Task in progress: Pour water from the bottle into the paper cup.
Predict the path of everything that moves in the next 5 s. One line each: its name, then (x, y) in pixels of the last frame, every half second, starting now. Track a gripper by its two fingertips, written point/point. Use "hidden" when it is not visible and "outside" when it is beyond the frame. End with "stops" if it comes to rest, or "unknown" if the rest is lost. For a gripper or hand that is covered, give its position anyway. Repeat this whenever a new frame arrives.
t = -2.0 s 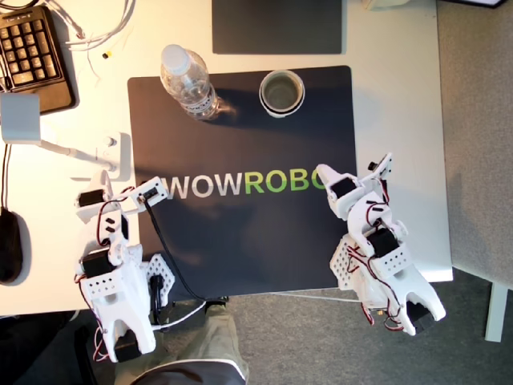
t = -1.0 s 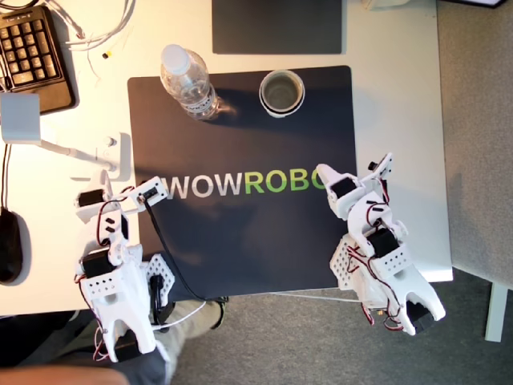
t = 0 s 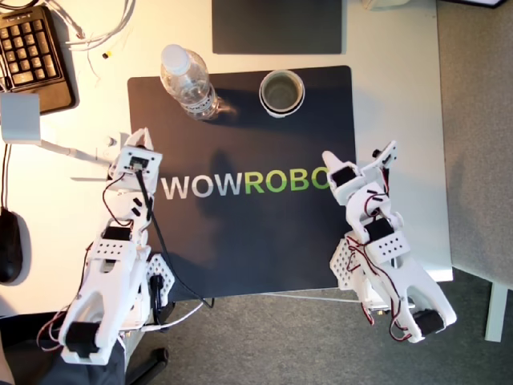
clear plastic water bottle: (190, 85) (190, 85) (190, 85) (190, 85) (201, 86) (184, 62) (167, 65) (151, 68) (143, 68) (149, 65) (157, 62)
paper cup: (281, 93) (281, 93) (281, 93) (281, 93) (281, 93) (281, 93) (276, 90) (271, 87) (268, 95) (267, 120) (261, 141)
left gripper: (142, 129)/(147, 128) (111, 134)/(182, 126) (131, 106)/(216, 103) (134, 83)/(220, 80) (179, 81)/(214, 85) (168, 40)/(185, 58) (162, 44)/(176, 60) (156, 47)/(167, 63) (156, 48)/(164, 63) (164, 44)/(170, 61) (174, 43)/(178, 60)
right gripper: (324, 153)/(328, 152) (347, 134)/(351, 132) (309, 136)/(314, 132) (271, 152)/(301, 128) (289, 128)/(323, 111) (278, 120)/(313, 100) (266, 113)/(302, 90) (254, 106)/(290, 81) (246, 111)/(281, 82) (245, 133)/(276, 100) (238, 149)/(267, 117)

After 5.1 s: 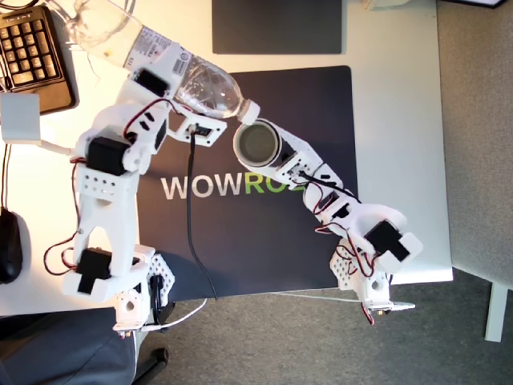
clear plastic water bottle: (159, 62) (168, 68) (167, 70) (165, 68) (166, 68) stops
paper cup: (258, 144) (259, 132) (261, 124) (261, 124) (261, 122) (263, 119) (265, 116) stops
left gripper: (176, 43)/(180, 60) (185, 51)/(188, 67) (183, 54)/(187, 69) (179, 52)/(185, 67) stops
right gripper: (235, 151)/(264, 120) (237, 144)/(268, 109) (239, 140)/(271, 102) (239, 140)/(271, 102) (239, 139)/(273, 101) (240, 136)/(275, 100) (243, 133)/(278, 97) stops

